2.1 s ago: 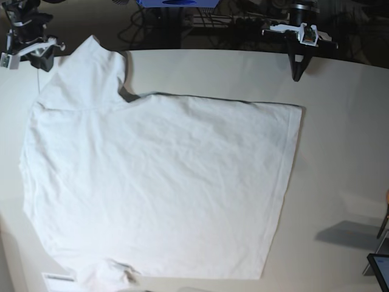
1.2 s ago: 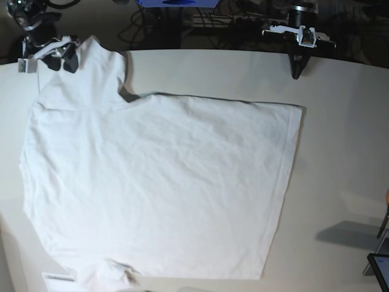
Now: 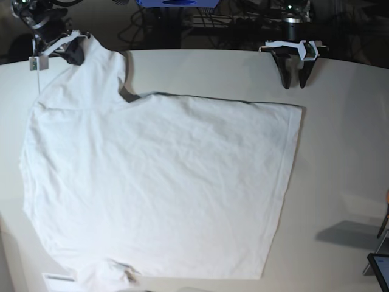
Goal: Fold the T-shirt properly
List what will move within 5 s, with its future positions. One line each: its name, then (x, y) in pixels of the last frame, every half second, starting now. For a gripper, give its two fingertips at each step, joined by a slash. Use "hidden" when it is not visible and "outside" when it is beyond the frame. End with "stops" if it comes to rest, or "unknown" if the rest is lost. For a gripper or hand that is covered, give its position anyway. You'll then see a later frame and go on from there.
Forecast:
robot's left gripper: (300, 84)/(287, 85) (313, 91)/(301, 98) (274, 119)/(262, 124) (274, 89)/(267, 92) (296, 94)/(291, 98) (306, 76)/(303, 81) (305, 75)/(302, 81) (306, 89)/(303, 99) (308, 104)/(305, 114) (294, 113)/(290, 123) (292, 115)/(290, 121)

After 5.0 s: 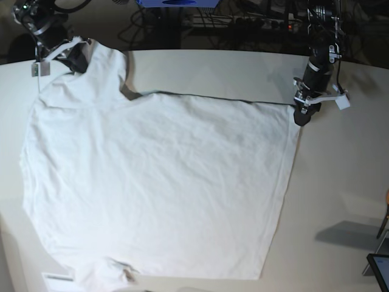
white T-shirt: (152, 178) (152, 178) (148, 174) (150, 173) (151, 182) (149, 196) (149, 198) (150, 200) stops
robot's left gripper: (292, 115)/(290, 121) (289, 116)/(288, 117) (282, 106)/(281, 106) (299, 110)/(298, 110) (303, 125)/(302, 126) (306, 144)/(305, 144) (306, 153)/(306, 154) (308, 160)/(308, 161) (299, 177)/(298, 177) (295, 169)/(294, 170) (298, 181)/(297, 182)
robot's right gripper: (86, 67)/(85, 66) (86, 67)/(85, 67) (72, 63)/(71, 63) (57, 80)/(56, 80) (44, 119)/(43, 119) (33, 144)/(32, 144) (34, 151)/(33, 151) (47, 169)/(46, 169) (51, 168)/(51, 168) (53, 174)/(52, 174) (60, 179)/(47, 178)

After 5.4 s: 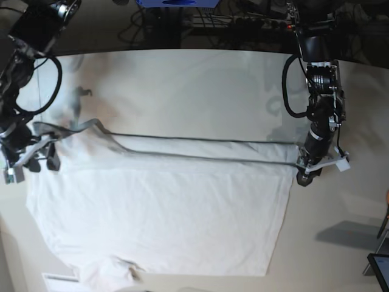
robot's left gripper: (300, 178)/(297, 185) (308, 179)/(305, 186) (307, 177)/(304, 184) (319, 175)/(316, 182) (331, 143)/(328, 150) (340, 141)/(334, 146) (337, 141)/(330, 146) stops
robot's right gripper: (61, 169)/(44, 170) (81, 130)/(65, 129) (92, 127)/(77, 126) (98, 133)/(83, 132) (90, 138)/(89, 138) (95, 159)/(94, 159) (91, 189)/(91, 189) (115, 199)/(115, 199) (120, 213)/(105, 216) (77, 172)/(77, 172) (90, 155)/(89, 155)

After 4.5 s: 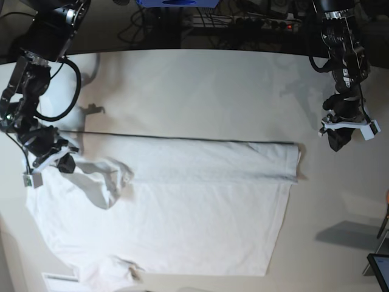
white T-shirt: (153, 204) (153, 204) (153, 204) (153, 204) (153, 204) (153, 204) (153, 198) (153, 179) (154, 169) (154, 167) (156, 161)
robot's left gripper: (335, 143)/(329, 148) (336, 143)/(329, 148) (336, 143)/(329, 148) (319, 166)/(310, 169) (287, 177)/(277, 178) (283, 163)/(279, 163) (279, 148)/(279, 148) (280, 129)/(279, 129) (307, 101)/(306, 101) (291, 129)/(291, 129) (281, 112)/(280, 112)
robot's right gripper: (77, 172)/(77, 172) (90, 155)/(89, 155) (90, 178)/(90, 178) (120, 191)/(120, 191) (66, 164)/(66, 164) (64, 153)/(63, 153) (60, 145)/(60, 145) (58, 125)/(58, 125) (60, 107)/(60, 107) (60, 108)/(60, 108) (60, 102)/(60, 102)

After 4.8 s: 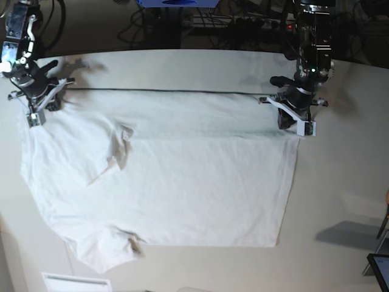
white T-shirt: (154, 167) (159, 153) (159, 145) stops
robot's left gripper: (278, 121)/(277, 121) (290, 96)/(290, 96) (293, 85)/(293, 85) (292, 89)/(292, 89) (322, 116)/(322, 116) (340, 175)/(334, 177) (334, 178)/(320, 179) (333, 179)/(319, 181) (332, 178)/(318, 180) (305, 206)/(288, 210) (296, 206)/(280, 212)
robot's right gripper: (60, 106)/(60, 106) (61, 95)/(61, 95) (62, 86)/(61, 86) (61, 81)/(61, 81) (34, 125)/(33, 125) (43, 198)/(31, 196) (53, 213)/(31, 207) (63, 203)/(41, 197) (66, 200)/(62, 200) (66, 197)/(65, 197) (66, 196)/(65, 196)

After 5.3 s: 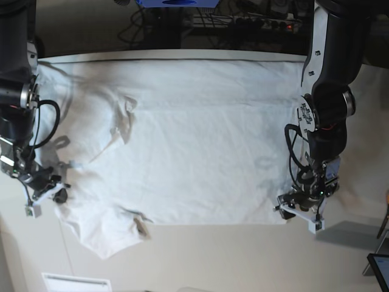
white T-shirt: (159, 142) (159, 142) (158, 142) (157, 141) (157, 139) (156, 131) (155, 123) (156, 120) stops
robot's left gripper: (295, 205)/(279, 210) (273, 209)/(267, 210) (276, 207)/(274, 207) (285, 214)/(283, 214) (289, 199)/(287, 198) (294, 171)/(292, 170) (291, 151)/(289, 150) (285, 146)/(283, 146) (282, 147)/(280, 146) stops
robot's right gripper: (66, 196)/(65, 195) (62, 194)/(61, 194) (62, 202)/(61, 202) (54, 207)/(53, 207) (48, 205)/(47, 205) (45, 186)/(44, 186) (52, 170)/(50, 170) (28, 180)/(10, 174) (30, 180)/(11, 173) (96, 211)/(74, 214) (99, 214)/(79, 213)

